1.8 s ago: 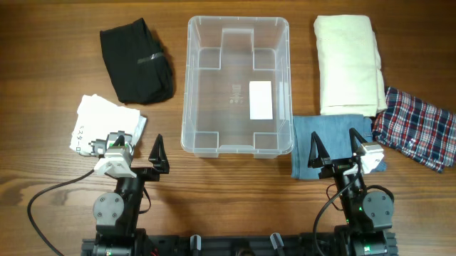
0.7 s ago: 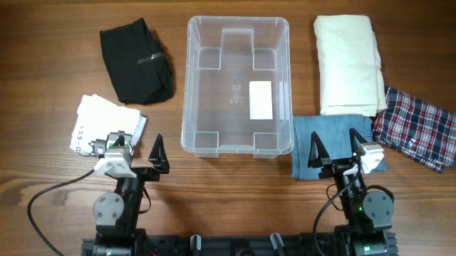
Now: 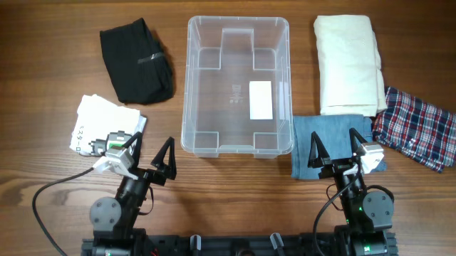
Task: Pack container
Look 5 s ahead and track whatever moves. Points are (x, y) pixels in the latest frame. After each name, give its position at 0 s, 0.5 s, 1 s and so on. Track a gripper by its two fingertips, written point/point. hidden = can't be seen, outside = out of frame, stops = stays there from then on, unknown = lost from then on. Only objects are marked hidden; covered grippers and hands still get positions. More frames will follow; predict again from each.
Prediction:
robot's left gripper: (140, 133)/(171, 138) (126, 132)/(157, 127) (136, 138)/(166, 130) (140, 150)/(168, 140) (135, 149)/(165, 141) (131, 150)/(162, 144) (138, 165)/(167, 158) stops
robot's right gripper: (315, 133)/(350, 129) (315, 133)/(350, 129) (315, 133)/(350, 129) (315, 133)/(350, 129) (315, 133)/(350, 129) (315, 133)/(350, 129) (315, 133)/(350, 129) (315, 133)/(350, 129) (315, 133)/(350, 129) (314, 133)/(339, 130) (316, 86)/(349, 88)

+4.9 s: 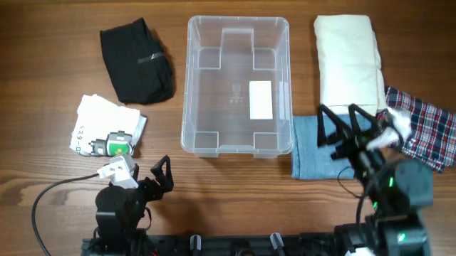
folded cream cloth: (348, 65) (348, 65) (348, 65) (348, 65) (348, 65) (348, 64) (344, 51) (292, 50) (259, 58) (240, 71) (231, 83)
robot's right gripper: (320, 102)/(349, 102) (375, 32)/(415, 44) (389, 49)/(425, 56) (361, 76)/(390, 80) (358, 74)/(385, 79) (365, 75)/(368, 76) (369, 35)/(370, 36) (337, 10)/(338, 11) (252, 38)/(254, 38) (239, 62)/(241, 62) (229, 80)/(231, 80)

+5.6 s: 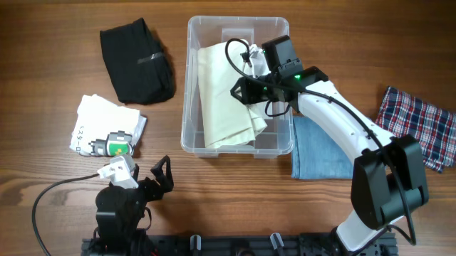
folded blue jeans: (335, 146) (335, 146) (335, 146) (335, 146) (335, 146) (335, 146) (335, 146) (335, 146) (331, 146) (339, 139) (357, 101)
robot's right gripper: (233, 92)/(243, 90) (252, 98)/(267, 94) (260, 89)/(270, 86) (332, 113)/(342, 115) (381, 126)/(413, 152) (355, 151)/(376, 177) (353, 149)/(373, 174) (357, 153)/(367, 164) (360, 157)/(361, 158) (364, 143)/(365, 144) (389, 113)/(390, 114)

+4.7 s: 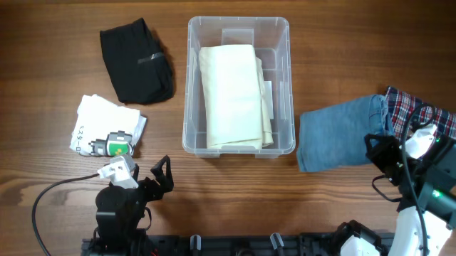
folded blue jeans: (345, 134) (365, 80) (264, 47) (243, 35) (228, 38) (221, 44) (225, 55) (227, 59) (229, 63) stops
robot's right gripper: (369, 136)/(370, 138) (392, 83)/(393, 84) (299, 36)/(300, 37) (263, 21)/(265, 22) (247, 22)/(248, 24) (233, 32)/(234, 34) (233, 49)/(248, 55) (247, 49)/(273, 46) (259, 45)/(259, 45) (256, 74)/(256, 74) (256, 78)/(257, 78)

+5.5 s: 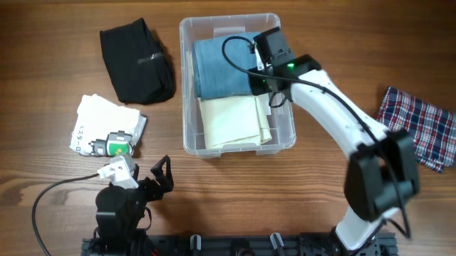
folded plaid shirt: (416, 129) (416, 129) (416, 129) (416, 129) (416, 129) (416, 129) (416, 129) (416, 129) (405, 121) (379, 106) (364, 100)
robot's right gripper: (259, 79)/(260, 79) (303, 111)/(304, 111) (304, 131)/(304, 131) (296, 138)/(296, 138) (348, 130)/(348, 130) (388, 130)/(403, 141) (444, 135)/(450, 147) (451, 139)/(451, 139) (433, 144)/(433, 144) (377, 115)/(377, 115) (409, 87)/(437, 111)

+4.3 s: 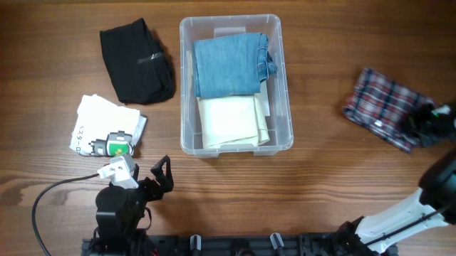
folded plaid shirt: (388, 110) (365, 100) (364, 99) (363, 98) (361, 97) (371, 86) (326, 60) (258, 75) (227, 94) (228, 105) (234, 114)
robot's right gripper: (401, 125)/(401, 125) (399, 92)/(405, 99) (402, 97)/(433, 116) (380, 105)/(405, 121) (383, 109)/(384, 110) (388, 90)/(390, 92) (359, 55)/(361, 56) (263, 75)/(266, 74) (239, 90)/(243, 90) (242, 101)/(246, 101) (251, 108)/(267, 108)

